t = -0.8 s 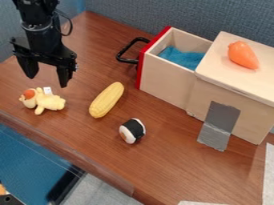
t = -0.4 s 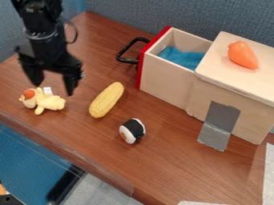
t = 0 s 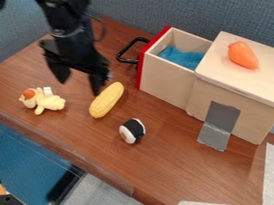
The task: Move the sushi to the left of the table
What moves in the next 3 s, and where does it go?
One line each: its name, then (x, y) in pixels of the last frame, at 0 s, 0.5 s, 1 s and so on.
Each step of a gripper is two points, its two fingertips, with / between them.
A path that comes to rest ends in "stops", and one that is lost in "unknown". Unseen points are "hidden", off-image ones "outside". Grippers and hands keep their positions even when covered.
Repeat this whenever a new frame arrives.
black and white sushi roll: (132, 131) (132, 131) (132, 131) (120, 113) (99, 95) (66, 74) (47, 62)
black robot gripper: (62, 83)/(96, 95) (104, 109)/(134, 122) (119, 122)/(146, 140) (110, 108)/(130, 120) (92, 92)/(106, 100) (59, 73)/(73, 80) (39, 62)/(53, 68)

